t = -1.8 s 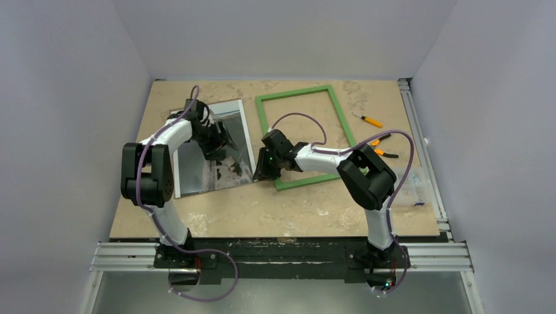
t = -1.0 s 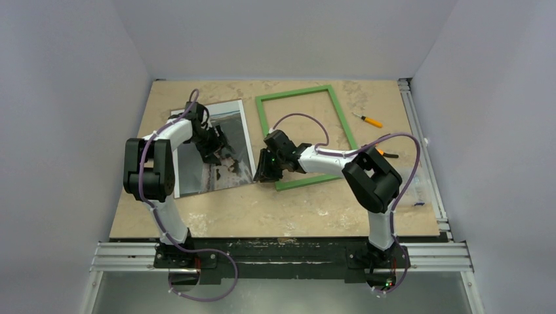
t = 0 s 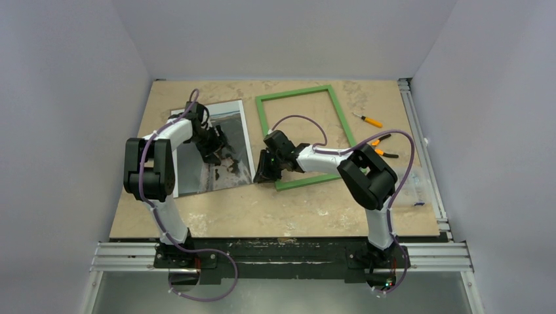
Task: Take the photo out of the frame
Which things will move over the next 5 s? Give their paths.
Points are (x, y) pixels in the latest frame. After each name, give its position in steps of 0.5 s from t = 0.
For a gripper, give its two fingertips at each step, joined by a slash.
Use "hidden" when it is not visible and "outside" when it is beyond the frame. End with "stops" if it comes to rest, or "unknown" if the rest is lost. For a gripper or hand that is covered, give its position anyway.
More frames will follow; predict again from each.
robot's left gripper: (222, 162)/(234, 152) (222, 161)/(235, 152) (222, 161)/(235, 152) (221, 161)/(235, 150) (216, 151)/(232, 140) (221, 154)/(234, 140) (217, 162)/(229, 148) stops
robot's right gripper: (254, 180)/(258, 181) (253, 178)/(255, 179) (252, 179)/(255, 180) (253, 178)/(254, 179) (249, 175)/(250, 176) (247, 173)/(252, 175) (247, 177)/(253, 179) (244, 176)/(250, 180) (244, 179)/(248, 182) (243, 180)/(246, 181) (244, 177)/(245, 177)

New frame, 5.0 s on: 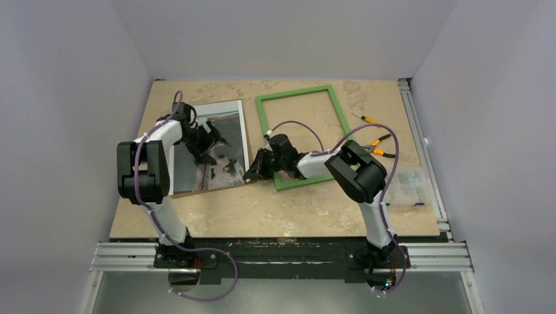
landscape photo print: (208, 146) (210, 145) (214, 147) (222, 150) (240, 154) (259, 152) (244, 130) (215, 105) (227, 150) (232, 161) (224, 175)
robot's left gripper: (216, 160)/(230, 145) (214, 149)/(228, 134) (216, 151)/(230, 136) (216, 151)/(230, 136) (214, 143)/(229, 130) (219, 144)/(235, 135) (205, 129)/(224, 121) (177, 123)/(200, 115) (187, 137)/(209, 130) (203, 150)/(223, 142) (225, 163)/(241, 152)
robot's right gripper: (244, 176)/(245, 177) (245, 167)/(246, 167) (250, 170)/(250, 170) (259, 167)/(260, 167) (278, 159)/(279, 159) (286, 139)/(287, 138) (259, 99)/(260, 99) (225, 57)/(226, 57) (265, 104)/(266, 104) (276, 121)/(277, 121) (277, 166)/(279, 166)

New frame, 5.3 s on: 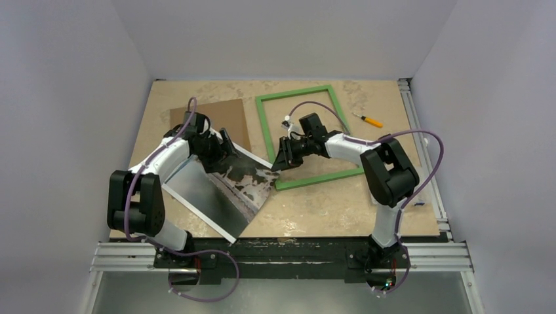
landscape photo print: (219, 185) (217, 186) (215, 184) (229, 169) (235, 169) (230, 171) (224, 172) (231, 169) (231, 150) (219, 144) (212, 145)
robot's left gripper: (225, 169)/(241, 157) (224, 169)/(240, 157) (220, 159)/(237, 148) (213, 145)/(231, 135) (221, 160)/(237, 149) (224, 173)/(241, 162) (226, 176)/(242, 165) (223, 155)/(239, 144) (219, 148)/(236, 137) (217, 150)/(234, 140) (215, 150)/(232, 140)
robot's right gripper: (272, 170)/(276, 170) (265, 170)/(269, 170) (258, 166)/(259, 166) (273, 141)/(273, 141) (283, 150)/(285, 151) (265, 173)/(270, 176) (260, 175)/(265, 177) (266, 175)/(267, 176) (269, 149)/(270, 150) (245, 153)/(246, 153) (239, 161)/(240, 162)

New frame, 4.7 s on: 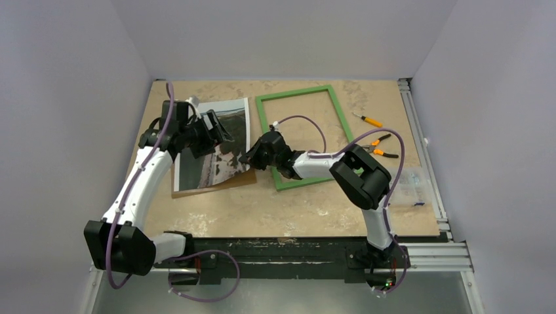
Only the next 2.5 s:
robot's left gripper: (216, 150)/(233, 140) (215, 150)/(232, 140) (214, 151)/(232, 141) (214, 152)/(232, 142) (217, 139)/(237, 136) (184, 98)/(208, 101)
robot's right gripper: (241, 158)/(241, 159) (238, 162)/(239, 163) (237, 166)/(240, 166) (247, 167)/(262, 168) (288, 149)/(312, 144) (339, 108)/(375, 104)

